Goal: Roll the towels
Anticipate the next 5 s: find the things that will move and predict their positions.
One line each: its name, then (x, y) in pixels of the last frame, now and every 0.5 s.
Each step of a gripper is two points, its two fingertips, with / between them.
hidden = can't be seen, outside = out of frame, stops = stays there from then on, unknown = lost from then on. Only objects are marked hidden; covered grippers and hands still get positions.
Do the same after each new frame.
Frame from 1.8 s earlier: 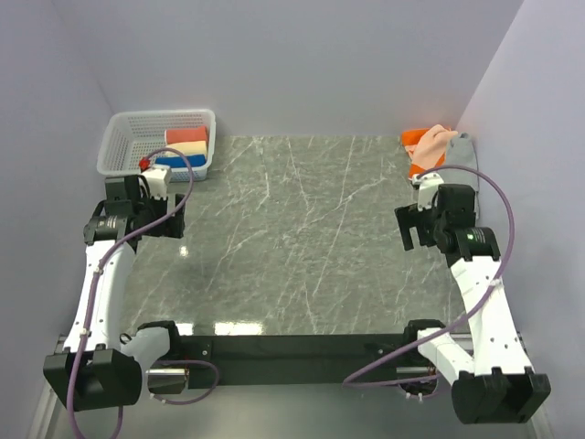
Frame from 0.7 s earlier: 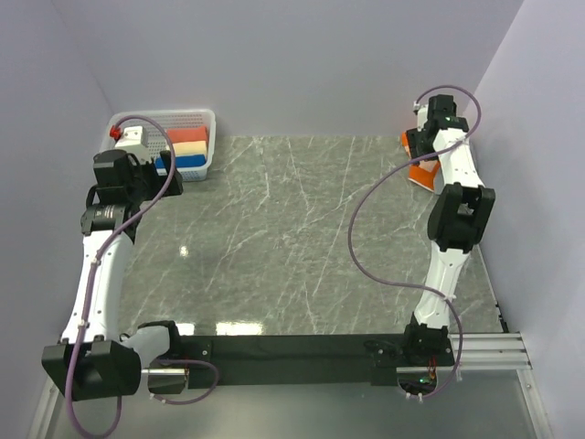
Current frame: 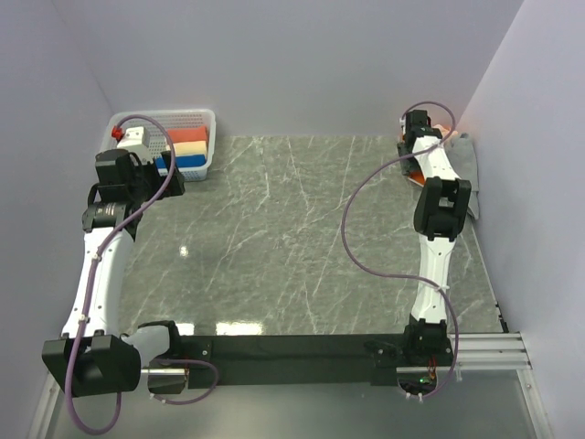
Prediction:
orange Doraemon towel: (428, 155) (429, 149) (422, 134) (353, 186) (348, 211) (346, 232) (350, 230) (354, 229) (353, 229) (344, 217) (338, 224)
grey towel: (462, 174) (462, 174) (450, 193) stops
robot's left gripper: (150, 182)/(183, 177) (155, 184)/(187, 178) (160, 184)/(191, 178) (170, 176)/(199, 175) (229, 200)/(246, 217) (288, 206)/(299, 221) (299, 218)/(299, 218) (277, 175)/(289, 201) (298, 214)/(309, 229) (296, 206)/(296, 206) (269, 268)/(265, 284)
robot's right gripper: (412, 176)/(425, 173) (431, 145)/(431, 145) (471, 58)/(471, 58) (383, 101)/(383, 101) (395, 193)/(395, 193) (411, 206)/(411, 206) (419, 200)/(419, 200) (421, 193)/(421, 193) (419, 198)/(419, 198) (416, 199)/(416, 199) (406, 212)/(406, 212)

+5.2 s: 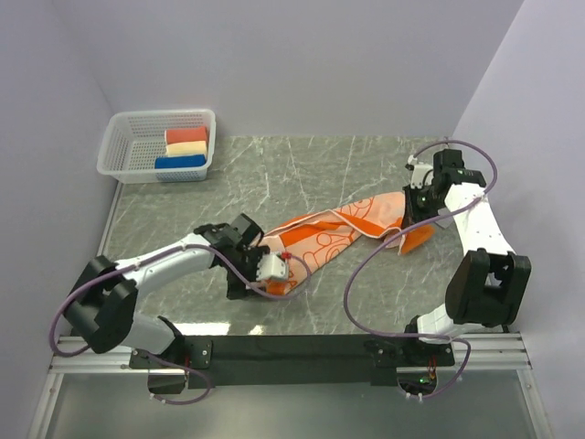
orange Doraemon towel: (338, 234) (329, 238) (326, 239) (328, 226) (323, 202) (308, 211) (312, 229) (314, 231) stops
robot's left gripper: (251, 271)/(248, 298) (232, 240)/(243, 255) (228, 264)/(239, 277) (228, 256)/(228, 256) (201, 172)/(201, 172) (171, 181)/(171, 181) (163, 196)/(163, 196) (191, 190)/(199, 194) (187, 203)/(199, 210) (201, 266)/(207, 281) (204, 286)/(205, 292)
robot's right gripper: (403, 226)/(403, 226) (407, 216)/(407, 216) (409, 204)/(409, 204) (410, 201)/(410, 201) (431, 164)/(431, 164) (444, 184)/(444, 184) (448, 215)/(448, 215) (407, 179)/(416, 178) (420, 204)/(424, 204) (414, 251)/(415, 250) (412, 259)/(413, 259)

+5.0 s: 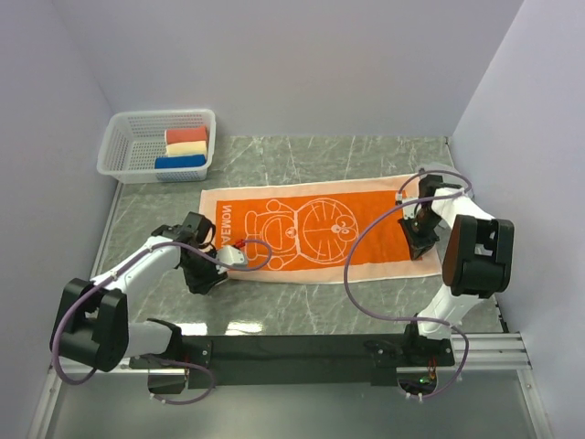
orange Doraemon towel: (318, 231) (318, 232) (317, 232) (312, 233) (308, 233) (308, 233) (310, 233) (299, 237) stops
robot's left gripper: (204, 284)/(206, 293) (191, 285)/(191, 285) (203, 277)/(205, 284) (196, 281)/(196, 283) (189, 280)/(190, 283) (190, 280)/(191, 283) (188, 279)/(190, 282) (177, 284)/(182, 291) (187, 224)/(194, 229) (182, 193)/(194, 195) (183, 198)/(195, 197)
robot's right gripper: (412, 259)/(413, 258) (413, 259)/(413, 259) (415, 254)/(415, 254) (415, 263)/(415, 263) (414, 256)/(414, 256) (416, 274)/(416, 274) (420, 274)/(420, 274) (403, 276)/(409, 271) (397, 213)/(400, 211) (406, 175)/(414, 174) (399, 186)/(407, 186)

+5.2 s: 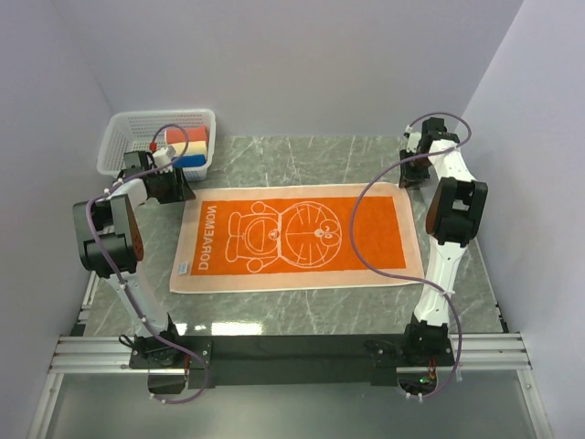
robot's left gripper: (183, 198)/(195, 196) (180, 193)/(191, 191) (180, 192)/(191, 189) (181, 192)/(191, 189) (184, 194)/(193, 192) (197, 198)/(198, 198) (186, 209)/(186, 209) (182, 205)/(182, 205) (183, 207)/(183, 207) (183, 207)/(183, 207) (180, 197)/(180, 197)

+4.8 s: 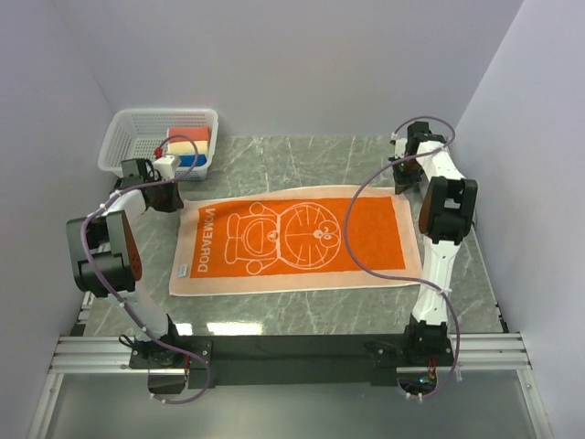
orange Doraemon towel: (299, 240) (299, 234) (299, 251) stops
robot's left gripper: (183, 205)/(183, 205) (178, 197)/(178, 197) (185, 243)/(185, 244) (180, 231)/(187, 237) (183, 239)/(190, 244) (188, 241)/(189, 241) (188, 238)/(190, 240) (189, 243)/(191, 246) (187, 239)/(191, 243) stops
robot's right gripper: (397, 193)/(397, 193) (409, 173)/(409, 173) (409, 220)/(409, 220) (408, 213)/(417, 210) (408, 214)/(420, 209) (409, 218)/(409, 218) stops

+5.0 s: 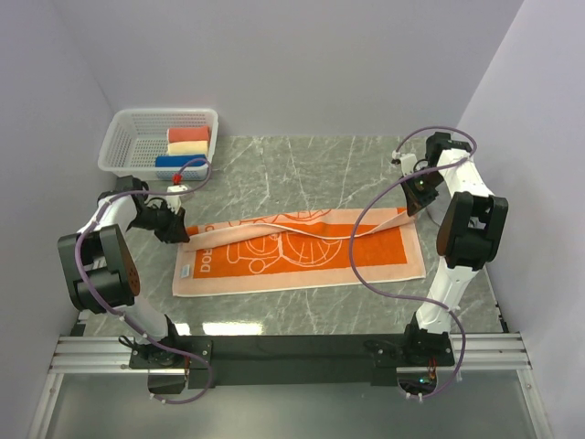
orange Doraemon towel: (299, 252) (296, 249) (295, 255) (295, 257) (290, 245) (289, 229) stops
robot's left gripper: (189, 238)/(190, 239) (177, 221)/(177, 221) (172, 238)/(172, 238) (177, 274)/(177, 274) (178, 248)/(178, 248) (177, 223)/(177, 223) (166, 210)/(166, 210) (170, 245)/(170, 245) (171, 248)/(171, 248) (169, 228)/(169, 228) (167, 243)/(167, 243)
robot's right gripper: (410, 215)/(410, 215) (413, 204)/(413, 204) (418, 216)/(418, 216) (415, 236)/(415, 236) (406, 235)/(406, 235) (406, 216)/(406, 216) (412, 205)/(412, 205) (408, 234)/(408, 234) (406, 240)/(406, 240) (409, 214)/(409, 214) (408, 240)/(408, 240)

